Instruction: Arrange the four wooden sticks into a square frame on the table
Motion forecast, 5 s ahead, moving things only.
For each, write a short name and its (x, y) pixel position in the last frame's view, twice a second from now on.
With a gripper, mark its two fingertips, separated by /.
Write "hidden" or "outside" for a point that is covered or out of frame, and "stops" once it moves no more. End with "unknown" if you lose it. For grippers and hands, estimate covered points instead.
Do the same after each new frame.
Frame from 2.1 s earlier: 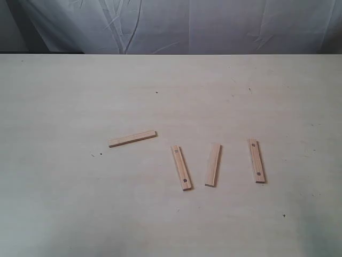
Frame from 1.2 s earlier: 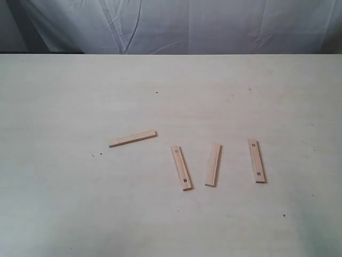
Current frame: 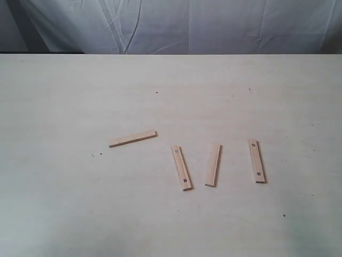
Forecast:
wooden stick with two dots: (256, 161) (256, 161) (256, 161) (256, 161) (261, 162) (205, 127) (152, 140) (151, 145) stops
robot's right gripper: outside (313, 135)/(313, 135) (247, 148)/(257, 149) (252, 159)/(270, 160) (255, 164)/(266, 165) (179, 115)/(190, 114) (150, 150)/(160, 148) (147, 147)/(158, 146) (146, 133)/(161, 131) (225, 133)/(225, 133) (287, 145)/(287, 145)

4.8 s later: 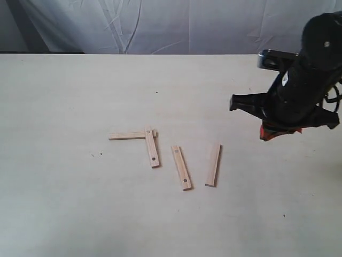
plain wooden stick: (213, 165) (213, 165) (213, 165) (213, 165) (213, 165) (213, 165) (213, 165) (214, 165) (190, 143) (138, 118) (114, 145)
robot's left gripper: outside outside outside outside (84, 128)/(85, 128) (209, 148)/(209, 148) (213, 153)/(227, 160) (210, 162)/(224, 168) (205, 148)/(215, 152) (131, 115)/(142, 117) (112, 147)/(123, 146)
robot's right gripper: (263, 136)/(263, 136) (308, 159)/(308, 159) (310, 143)/(310, 143) (304, 129)/(305, 129) (333, 127)/(333, 127) (332, 121)/(332, 121) (330, 119)/(330, 119) (329, 117)/(329, 117) (326, 115)/(327, 115) stops

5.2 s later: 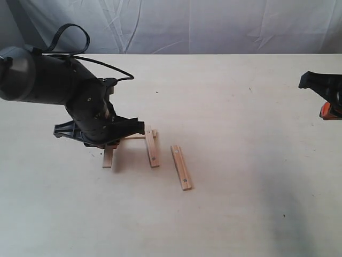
wooden stick with two dots: (182, 168) (182, 168) (182, 168) (182, 168) (182, 168) (182, 167) (184, 167) (134, 149) (131, 152) (129, 155) (131, 157)
robot's left gripper: (107, 147)/(118, 146) (109, 147)/(120, 146) (107, 148)/(123, 147) (77, 123)/(78, 123) (13, 79)/(13, 79) outside outside outside stops
robot's right gripper: (326, 115)/(326, 115) (326, 115)/(326, 115) (324, 114)/(324, 114) (288, 121)/(288, 121) (202, 147)/(202, 147) (173, 165)/(190, 160) (178, 168)/(188, 166) (135, 156)/(138, 146) (133, 165)/(132, 155) (132, 161)/(131, 151) (134, 163)/(133, 153)

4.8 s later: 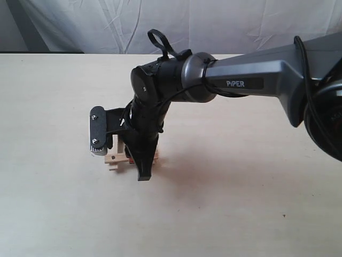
robot's right gripper: (134, 163)/(133, 154) (134, 163)/(133, 153) (131, 163)/(132, 146) (132, 136)/(132, 136) (185, 79)/(185, 79) (242, 42)/(242, 42) (317, 73)/(317, 73) outside outside outside outside

